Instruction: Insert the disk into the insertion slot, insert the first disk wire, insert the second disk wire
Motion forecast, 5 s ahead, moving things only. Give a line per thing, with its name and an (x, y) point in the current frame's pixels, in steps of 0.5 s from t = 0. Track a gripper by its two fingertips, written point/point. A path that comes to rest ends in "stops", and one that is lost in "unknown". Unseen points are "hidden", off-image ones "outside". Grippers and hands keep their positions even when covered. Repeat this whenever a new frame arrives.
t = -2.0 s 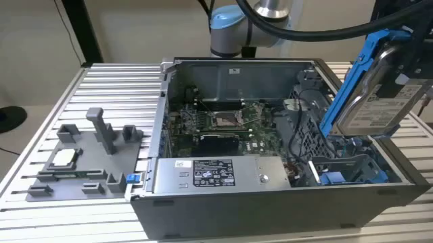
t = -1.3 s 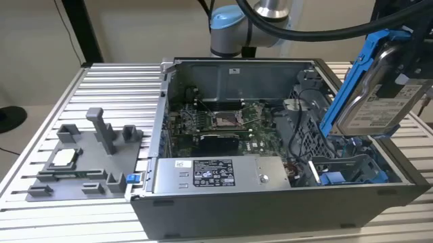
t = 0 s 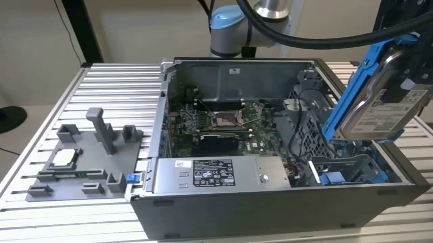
hard disk in blue caddy: (388, 93) (388, 94) (388, 94) (388, 95) (391, 97) (394, 102) (395, 104) (395, 106) (395, 107) (394, 108) (391, 111)
gripper: (381, 94)/(381, 94) (381, 94)/(381, 94) (381, 94)/(381, 94) (382, 95)/(382, 95) (384, 97)/(384, 97) (387, 101)/(387, 101) (389, 103)/(389, 103) (388, 105)/(388, 105) (388, 105)/(388, 105) (388, 106)/(388, 106) (384, 111)/(384, 111)

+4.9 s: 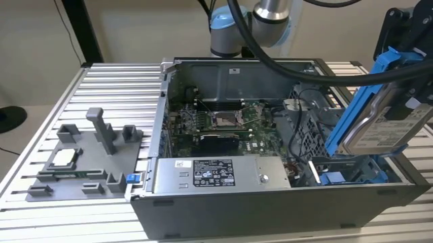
hard disk in blue caddy: (392, 111) (389, 115) (386, 118) (384, 119) (383, 120) (382, 121) (382, 122) (381, 123) (380, 125) (378, 127) (376, 128)
gripper: (385, 110)/(385, 110) (382, 114)/(382, 114) (380, 116)/(380, 116) (379, 118)/(379, 118) (378, 119)/(378, 119) (376, 121)/(376, 121) (376, 121)/(376, 121) (375, 122)/(375, 122) (374, 123)/(374, 123) (372, 126)/(372, 126) (370, 129)/(370, 129)

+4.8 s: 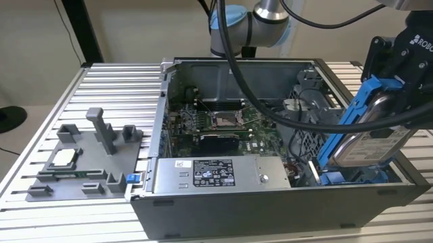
hard disk in blue caddy: (377, 128) (376, 129) (374, 129) (373, 130) (371, 131) (369, 132) (367, 134) (366, 137) (364, 139) (362, 141) (360, 144)
gripper: (371, 127)/(371, 127) (370, 129)/(370, 129) (367, 126)/(367, 126) (366, 127)/(366, 127) (364, 129)/(364, 129) (362, 131)/(362, 131) (361, 132)/(361, 132) (360, 134)/(360, 134) (358, 136)/(358, 136) (356, 139)/(356, 139) (353, 143)/(353, 143)

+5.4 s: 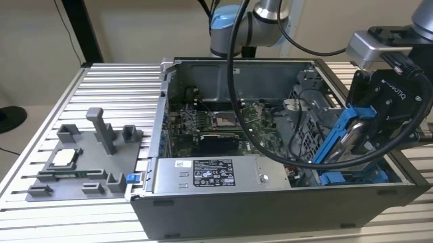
hard disk in blue caddy: (358, 146) (340, 168) (334, 177) (331, 181) stops
gripper: (353, 144)/(353, 144) (344, 120)/(373, 162) (344, 120)/(372, 162) (344, 120)/(373, 162) (346, 118)/(374, 160) (348, 113)/(378, 156) (351, 109)/(382, 152) (353, 106)/(385, 148) (355, 103)/(388, 146) (354, 102)/(386, 144) (350, 104)/(382, 145)

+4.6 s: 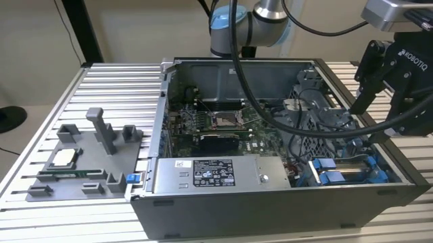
gripper: (353, 103)/(385, 145) (349, 104)/(382, 145) (347, 106)/(383, 147) (346, 108)/(384, 148) (345, 110)/(384, 149) (341, 111)/(380, 150) stops

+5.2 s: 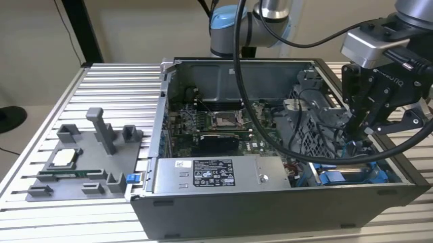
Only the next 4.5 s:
gripper: (339, 111)/(379, 149) (339, 112)/(379, 149) (338, 112)/(379, 150) (338, 113)/(378, 151) (353, 136)/(353, 136) (353, 136)/(353, 136) (352, 135)/(352, 135) (352, 135)/(352, 135) (356, 137)/(356, 137) (361, 140)/(361, 140)

